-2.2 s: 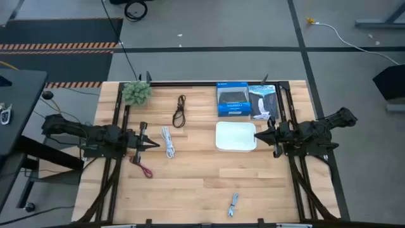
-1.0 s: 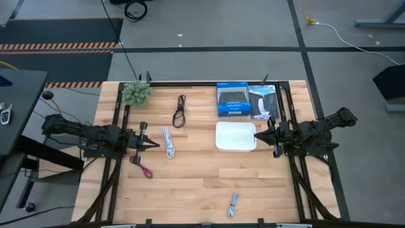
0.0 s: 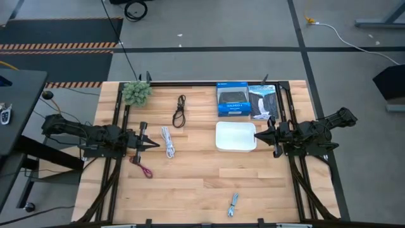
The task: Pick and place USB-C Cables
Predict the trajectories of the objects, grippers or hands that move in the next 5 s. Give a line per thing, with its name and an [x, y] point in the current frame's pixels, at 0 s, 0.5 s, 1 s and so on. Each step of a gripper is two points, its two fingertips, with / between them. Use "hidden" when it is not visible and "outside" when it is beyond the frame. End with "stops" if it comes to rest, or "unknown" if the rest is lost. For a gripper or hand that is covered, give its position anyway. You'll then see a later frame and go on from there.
left gripper: [160, 146]/[160, 145] [158, 133]/[157, 132] [155, 120]/[154, 118] [156, 120]/[155, 119] [162, 137]/[162, 136] [154, 162]/[155, 161] [138, 169]/[145, 165] [134, 169]/[144, 162] [134, 170]/[144, 162] [135, 170]/[145, 163] [137, 169]/[143, 164]

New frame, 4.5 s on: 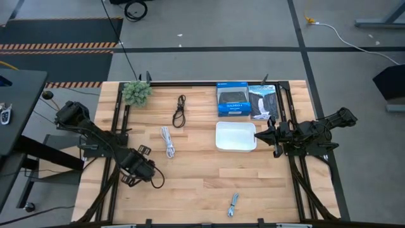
red coiled cable: hidden hidden hidden hidden [184, 159] [198, 147] [214, 121] [220, 104] [228, 107] [237, 116] [245, 124]
left gripper: [135, 170]/[145, 163] [137, 169]/[143, 164] [139, 168]/[142, 166] [155, 165]/[156, 163] [174, 161]/[175, 159] [198, 147]/[199, 145] [215, 121]/[215, 119] [222, 104]/[222, 102] [229, 108]/[229, 106] [237, 116]/[237, 114] [246, 124]/[246, 122]

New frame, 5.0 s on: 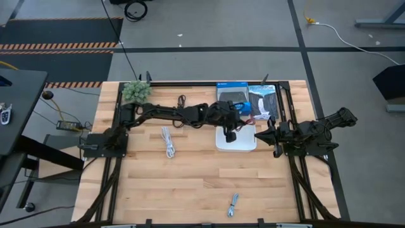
red coiled cable: [245, 124] [241, 127] [237, 130] stops
left gripper: [246, 124]/[246, 122] [240, 128]/[240, 125] [234, 131]/[234, 128] [231, 134]/[231, 127] [230, 119]/[230, 109] [227, 99]/[226, 92] [210, 108]/[210, 102] [189, 123]/[192, 117] [174, 134]/[179, 130] [165, 142]/[173, 138] [164, 144]/[170, 141]

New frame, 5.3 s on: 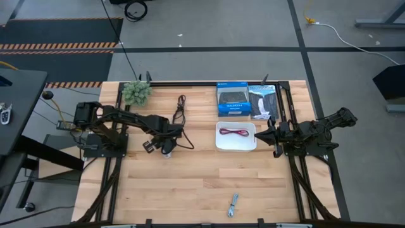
white coiled cable: [166, 142] [172, 142] [193, 138] [211, 122] [224, 102] [235, 101] [244, 112] [244, 122] [239, 129] [235, 134] [233, 135]
left gripper: [165, 143]/[168, 142] [171, 142]/[174, 141] [192, 139]/[194, 137] [211, 124]/[211, 121] [224, 104]/[224, 101] [235, 102]/[235, 100] [244, 115]/[244, 112] [246, 125]/[246, 122] [240, 130]/[240, 128] [235, 137]/[235, 134] [233, 138]/[233, 135]

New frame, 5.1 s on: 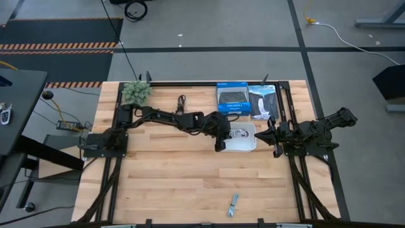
left gripper: [232, 138]/[232, 136] [232, 141]/[232, 135] [235, 141]/[235, 134] [230, 128]/[230, 121] [219, 120]/[220, 114] [202, 116]/[206, 111] [185, 111]/[193, 108] [177, 109]/[186, 107] [176, 111]/[185, 109] [176, 112]/[183, 111] [178, 112]/[181, 111]

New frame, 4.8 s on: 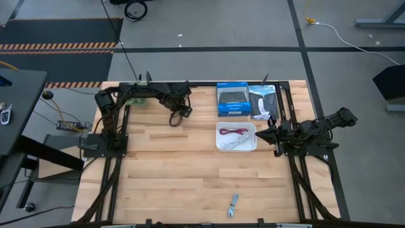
black coiled cable: [178, 111] [179, 112] [184, 111] [197, 106] [213, 97] [226, 88] [233, 89] [240, 102] [244, 121] [240, 126] [235, 131]
left gripper: [178, 112]/[180, 111] [179, 112]/[181, 111] [183, 112]/[186, 111] [196, 107]/[198, 105] [213, 97]/[214, 95] [227, 88]/[228, 86] [236, 90]/[236, 88] [244, 102]/[244, 100] [248, 120]/[248, 118] [243, 126]/[243, 124] [237, 132]/[237, 130]

